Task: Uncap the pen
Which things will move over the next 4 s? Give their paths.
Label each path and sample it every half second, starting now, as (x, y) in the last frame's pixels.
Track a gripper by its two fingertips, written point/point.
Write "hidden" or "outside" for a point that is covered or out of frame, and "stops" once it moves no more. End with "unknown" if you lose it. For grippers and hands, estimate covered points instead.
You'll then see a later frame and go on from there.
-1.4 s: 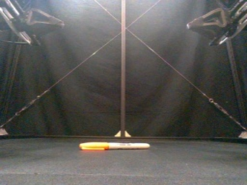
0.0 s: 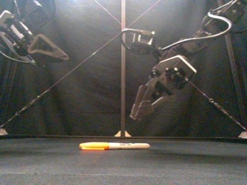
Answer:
orange pen cap: (94, 146) (94, 146) (93, 145) (83, 99) (71, 69) (72, 60) (73, 61) (69, 61) (66, 62)
white marker pen body: (120, 146) (120, 146) (120, 146) (108, 103) (93, 75) (93, 68) (97, 69) (106, 71) (114, 72)
robot's left gripper: (61, 52)/(59, 49) (64, 56)/(55, 45) (65, 57)/(55, 43) (70, 55)/(63, 40) (74, 60)/(67, 44) (77, 68)/(73, 53) (77, 68)/(74, 54) (76, 64)/(75, 57) (67, 62)/(65, 54)
robot's right gripper: (136, 108)/(130, 110) (134, 133)/(129, 131) (137, 140)/(135, 139) (122, 95)/(121, 97) (106, 72)/(106, 74) (107, 64)/(107, 66) (109, 65)/(109, 68) (112, 67)/(112, 69) (129, 67)/(128, 70)

